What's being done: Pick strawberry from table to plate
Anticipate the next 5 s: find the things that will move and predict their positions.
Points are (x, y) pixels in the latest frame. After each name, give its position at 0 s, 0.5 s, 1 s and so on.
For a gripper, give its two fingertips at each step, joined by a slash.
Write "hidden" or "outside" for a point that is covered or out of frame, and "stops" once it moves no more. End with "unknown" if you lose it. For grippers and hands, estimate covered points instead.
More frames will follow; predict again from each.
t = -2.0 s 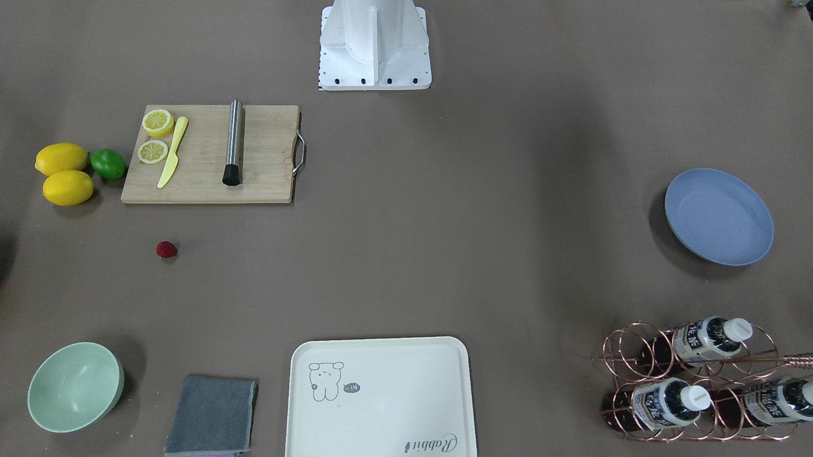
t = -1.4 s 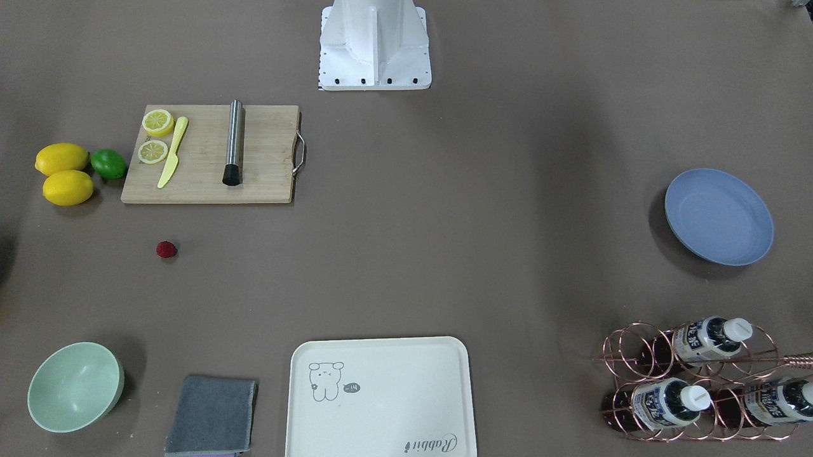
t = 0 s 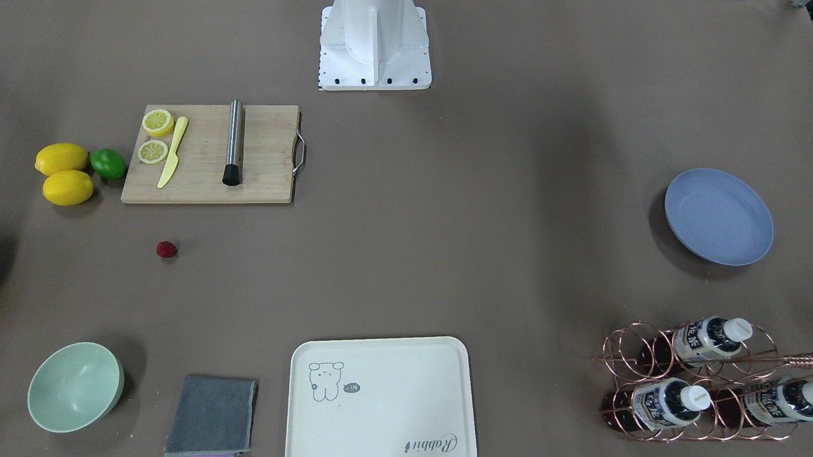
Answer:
robot's left gripper: outside outside outside outside outside outside outside/(795, 208) (810, 219)/(769, 209) (788, 221)/(749, 212) (776, 224)/(741, 214) (770, 223)/(741, 216)
robot's right gripper: outside outside outside outside outside outside outside outside (4, 225)/outside (16, 229)/outside (28, 234)/outside

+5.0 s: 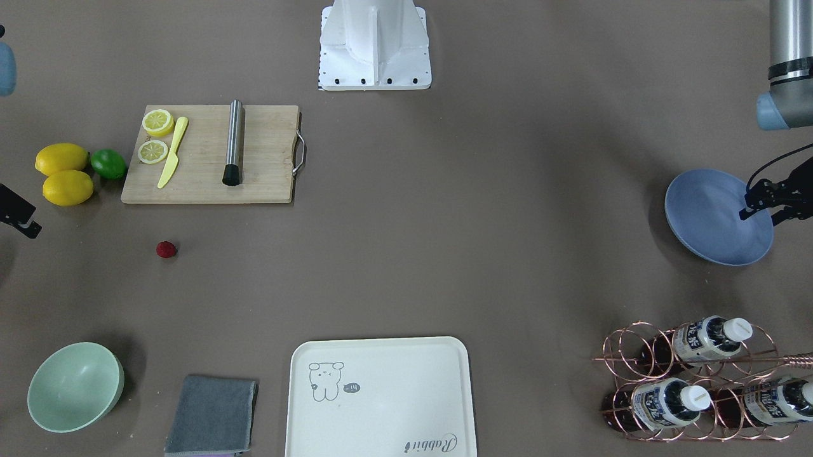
blue plate: (719, 217) (691, 222) (663, 226) (579, 219) (483, 208) (412, 196) (369, 186) stops
red strawberry: (166, 250) (166, 250) (166, 250) (166, 250) (166, 250) (166, 250) (166, 250) (166, 250) (169, 251) (177, 252) (203, 242)
robot's left gripper: (769, 223)/(741, 216) (748, 222)/(743, 221) (713, 228)/(711, 228) (643, 224)/(641, 224) (534, 203)/(533, 203) (451, 188)/(449, 188) (417, 179)/(415, 179) (414, 177)/(413, 177) (416, 177)/(413, 177) (432, 177)/(403, 177) (453, 189)/(419, 187)
robot's right gripper: (29, 234)/outside (43, 234)/outside (45, 238)/outside (59, 238)/(7, 234) (114, 242)/(63, 238) (161, 243)/(112, 239) (177, 240)/(128, 236) (181, 249)/(134, 245) (183, 251)/(138, 247) (177, 252)/(161, 251) (196, 248)/(180, 247)

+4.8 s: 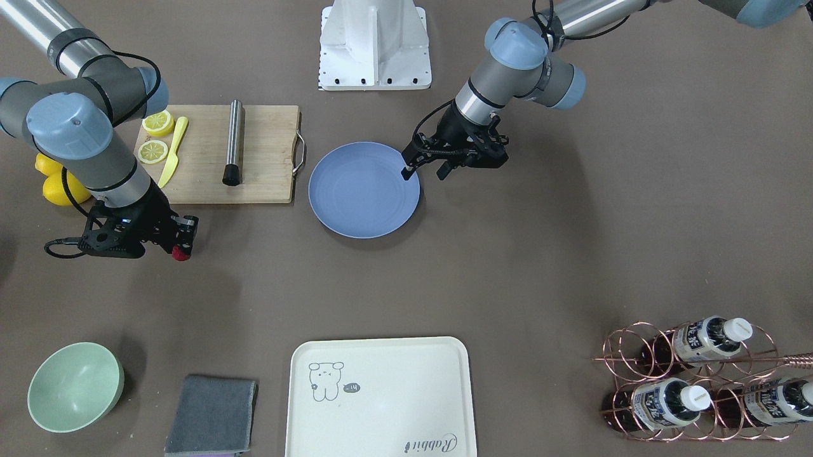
red strawberry: (180, 253) (228, 230) (276, 208) (308, 194) (337, 182) (353, 181) (363, 187) stops
robot's left gripper: (437, 178)/(405, 178) (489, 204)/(451, 196) (564, 223)/(521, 211) (652, 234)/(607, 219) (722, 234)/(674, 219) (779, 229)/(727, 214) (795, 227)/(742, 212) (798, 224)/(746, 209) outside/(802, 199) outside outside
robot's right gripper: (185, 253)/(170, 252) (213, 237)/(197, 236) (278, 211)/(262, 210) (336, 185)/(321, 184) (349, 183)/(335, 182) (362, 180)/(348, 180) (369, 189)/(355, 188) (371, 174)/(330, 171) (272, 167)/(220, 162) (52, 190)/outside outside

